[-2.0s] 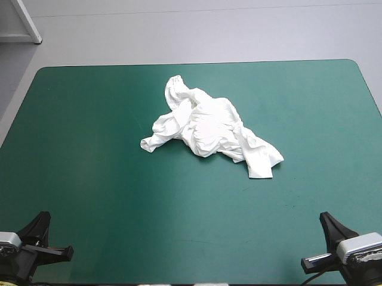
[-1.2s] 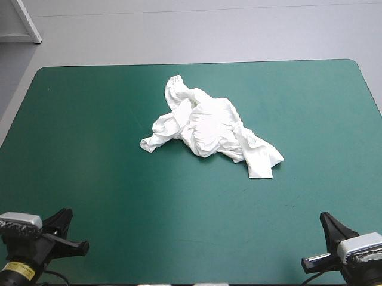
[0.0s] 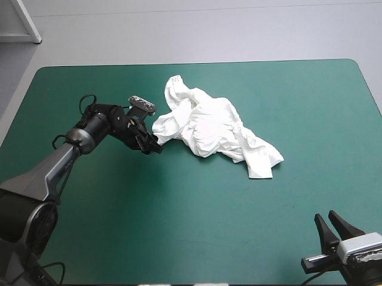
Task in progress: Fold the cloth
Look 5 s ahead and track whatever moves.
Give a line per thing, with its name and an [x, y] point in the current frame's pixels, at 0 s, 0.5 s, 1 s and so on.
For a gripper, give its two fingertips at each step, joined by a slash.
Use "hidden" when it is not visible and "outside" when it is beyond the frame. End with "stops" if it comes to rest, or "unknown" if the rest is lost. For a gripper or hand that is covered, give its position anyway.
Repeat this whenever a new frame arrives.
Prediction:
white T-shirt: [210, 126] [210, 126] [210, 126] [210, 126] [210, 126] [210, 127] [209, 128] [207, 123] [182, 114] [191, 124] [186, 169]
left gripper: [142, 143]/[154, 147] [148, 138]/[156, 144] [151, 139]/[155, 141] [152, 139]/[155, 141] [152, 139]/[155, 141] [152, 139]/[155, 141] [150, 133]/[153, 134] [140, 108]/[143, 109] [45, 29]/[50, 31] outside outside
right gripper: [317, 214]/[331, 211] [317, 214]/[331, 211] [303, 194]/[317, 191] [271, 181]/[283, 175] [262, 178]/[270, 169] [262, 169]/[266, 165] [262, 164]/[265, 162] [273, 109]/[275, 106] [313, 30]/[318, 27] outside outside

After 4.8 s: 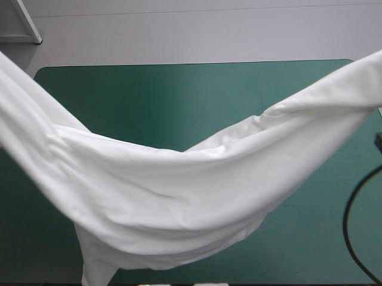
white T-shirt: [182, 170] [191, 168] [192, 171] [193, 172] [193, 171] [193, 171] [193, 171] [193, 169] [196, 165] [198, 159] [198, 157]
left gripper: outside [110, 64]/[113, 66] [110, 76]/[118, 77] [113, 117]/[126, 123] [122, 208]/[136, 223] [131, 254]/[142, 267] [145, 249]/[152, 262] [149, 245]/[153, 252] [148, 221]/[151, 223] [148, 193]/[150, 196] [143, 185]/[145, 188]
right gripper: outside [284, 106]/[286, 104] [281, 91]/[287, 84] [283, 84]/[293, 74] [293, 90]/[304, 80] [292, 93]/[304, 83] [291, 93]/[303, 83] [291, 93]/[303, 83] [294, 104]/[304, 94] [293, 126]/[300, 116] [284, 133]/[290, 124]

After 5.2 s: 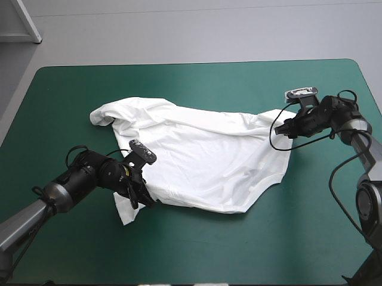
white T-shirt: [198, 157] [198, 156] [199, 154] [206, 117] [188, 78] [194, 79] [188, 131] [210, 154] [222, 155] stops
left gripper: [143, 185]/[145, 188] [143, 186]/[145, 189] [145, 175]/[147, 177] [130, 103]/[134, 106] [69, 22]/[73, 24] outside outside [122, 44]/[126, 46] [140, 81]/[143, 83] [138, 89]/[148, 90] [116, 65]/[127, 67]
right gripper: [282, 130]/[287, 121] [283, 121]/[285, 119] [287, 112]/[289, 109] [284, 78]/[287, 75] [300, 20]/[304, 17] outside outside [292, 48]/[295, 46] [282, 71]/[284, 69] [275, 74]/[282, 65] [291, 65]/[302, 56]

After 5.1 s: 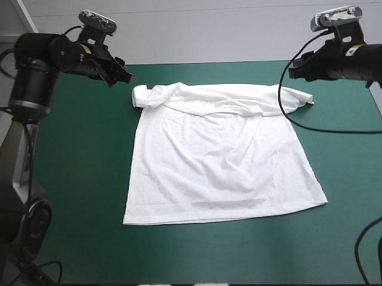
white T-shirt: [223, 155] [223, 155] [223, 155] [223, 155] [223, 155] [223, 155] [221, 155] [219, 136] [218, 100] [218, 59] [220, 98]
left gripper: [112, 60]/[124, 63] [114, 179]/[126, 185] [123, 209]/[135, 216] [126, 210]/[134, 215] [127, 209]/[131, 211] [127, 209]/[130, 210] [127, 209]/[130, 210] [129, 172]/[132, 174] outside outside outside
right gripper: [294, 64]/[305, 55] [301, 141]/[314, 138] [302, 154]/[315, 152] [302, 168]/[311, 162] [301, 185]/[306, 174] [301, 192]/[305, 181] [301, 190]/[304, 185] [301, 146]/[304, 144] outside outside outside

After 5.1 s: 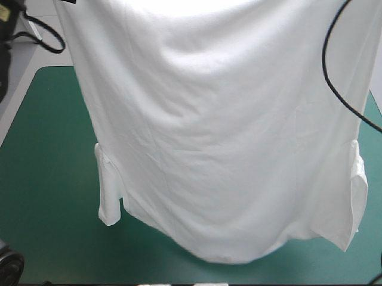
white T-shirt: [221, 113] [202, 78] [201, 39] [202, 79] [201, 118] [201, 147] [202, 162] stops
left gripper: outside outside outside [102, 98]/[105, 100] [90, 149]/[93, 151] [83, 206]/[86, 208] [88, 234]/[93, 235] [88, 216]/[99, 218] [95, 164]/[106, 167] [109, 141]/[118, 138] [115, 131]/[123, 127]
right gripper: outside outside [292, 3]/[295, 1] [289, 81]/[293, 80] [295, 155]/[298, 153] [301, 211]/[304, 209] [300, 233]/[306, 230] [299, 217]/[310, 213] [300, 176]/[313, 174] [295, 165]/[307, 161] [291, 156]/[301, 151]

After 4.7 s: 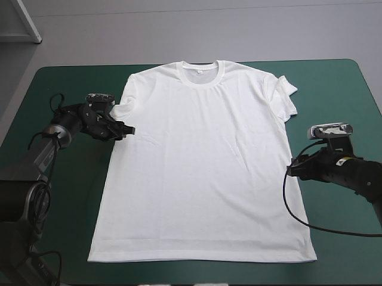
white T-shirt: [202, 164] [202, 164] [202, 164] [202, 164] [208, 157] [211, 153] [212, 153] [213, 153] [213, 153] [213, 152] [213, 148]
left gripper: [115, 131]/[124, 126] [116, 131]/[123, 128] [117, 130]/[122, 129] [119, 130]/[122, 131] [114, 108]/[117, 109] [102, 87]/[105, 88] [108, 111]/[115, 107] [121, 134]/[130, 125] [134, 140]/[140, 132] [142, 131]/[144, 130] [140, 114]/[143, 116]
right gripper: [293, 161]/[304, 155] [290, 153]/[298, 148] [287, 144]/[292, 141] [284, 136]/[287, 133] [286, 108]/[288, 105] [291, 90]/[294, 88] [291, 95]/[294, 93] [291, 99]/[294, 97] [291, 99]/[294, 97] [291, 98]/[294, 96] [291, 94]/[294, 91]

